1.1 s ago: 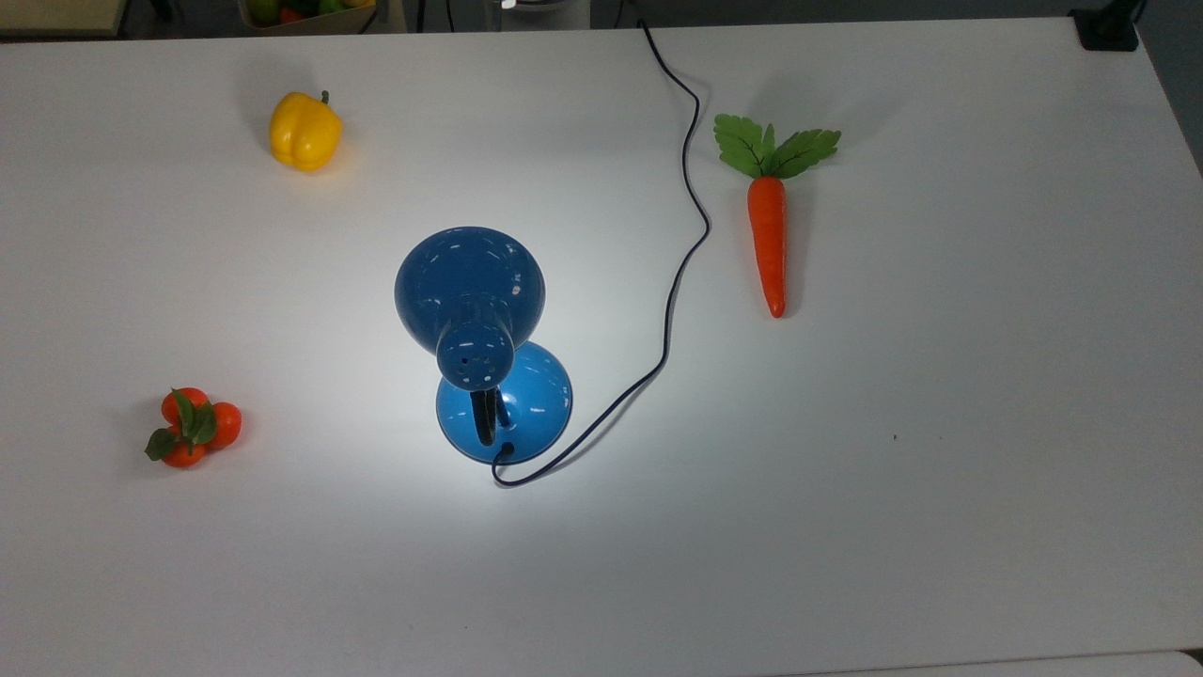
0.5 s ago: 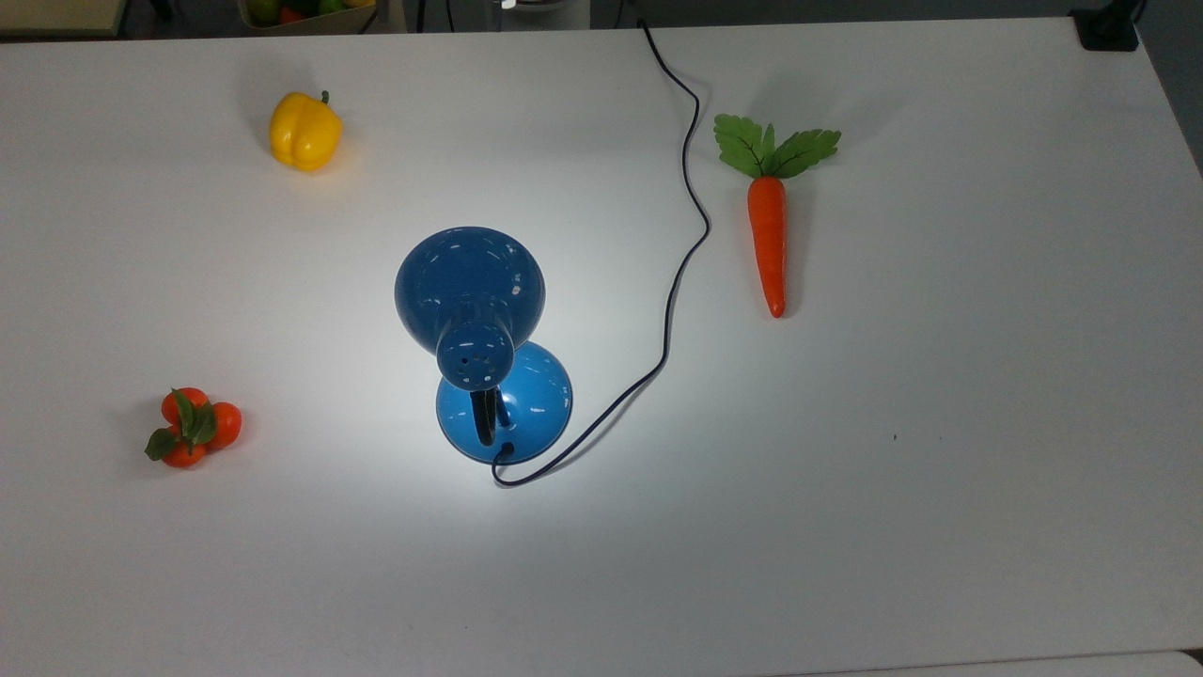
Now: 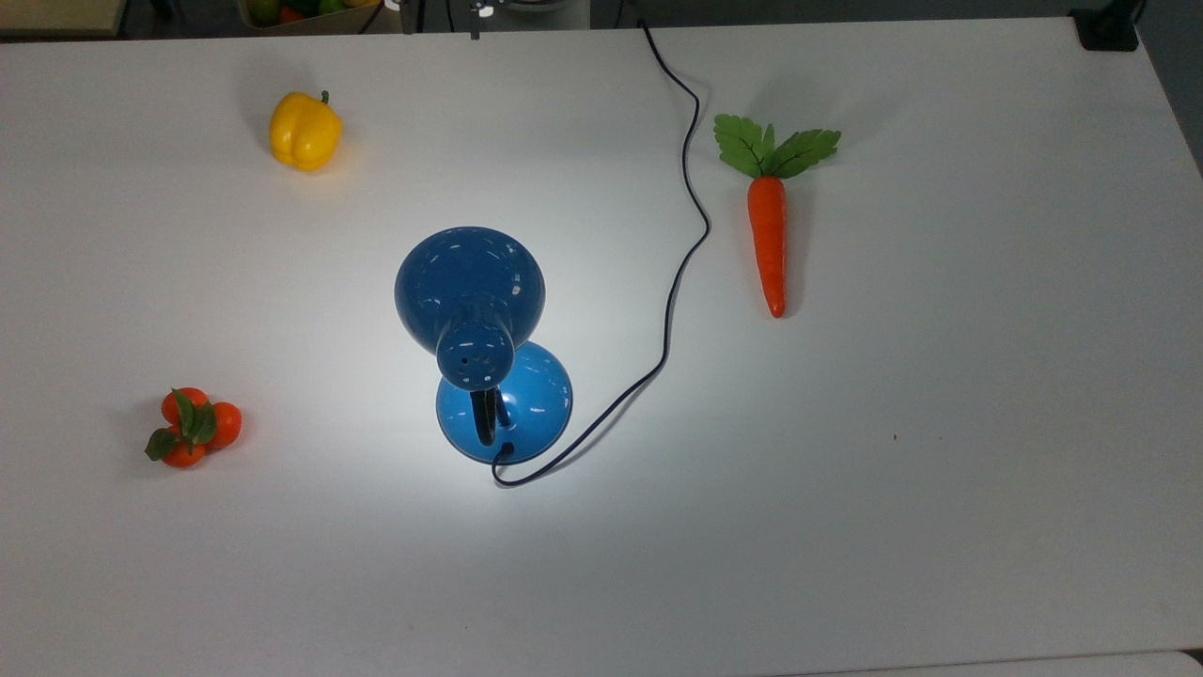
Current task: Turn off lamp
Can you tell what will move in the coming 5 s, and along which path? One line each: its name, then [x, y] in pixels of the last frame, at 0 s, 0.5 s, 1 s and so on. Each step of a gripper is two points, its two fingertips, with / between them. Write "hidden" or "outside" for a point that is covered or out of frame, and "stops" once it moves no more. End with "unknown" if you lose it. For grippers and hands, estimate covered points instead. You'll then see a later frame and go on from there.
gripper: [412, 37]/[474, 40] [444, 45]/[445, 45] [456, 94]/[457, 94] [472, 184]/[473, 184] [488, 278]/[489, 278] [496, 331]/[497, 331] [501, 350]/[502, 350] [502, 346]/[503, 346] [503, 303]/[504, 303] [485, 207]/[486, 207] [464, 124]/[465, 124]

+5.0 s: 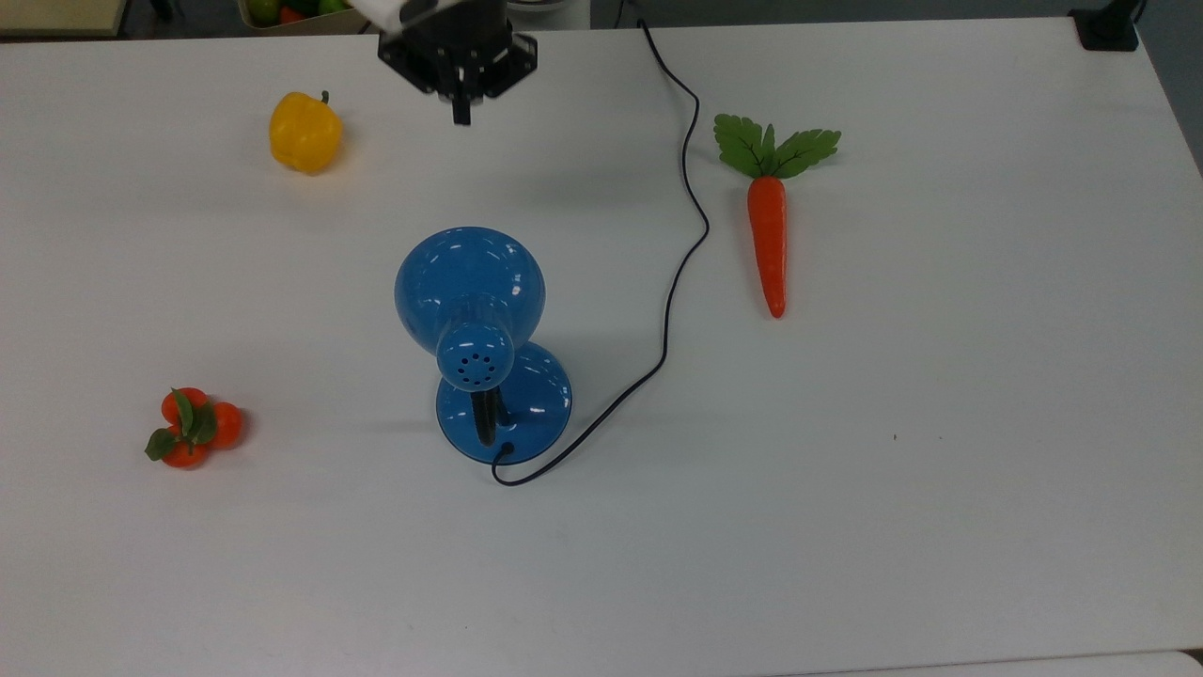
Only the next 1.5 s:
gripper: [464, 120]/[465, 120] [455, 70]/[456, 70] [441, 64]/[467, 66] [401, 41]/[500, 49]

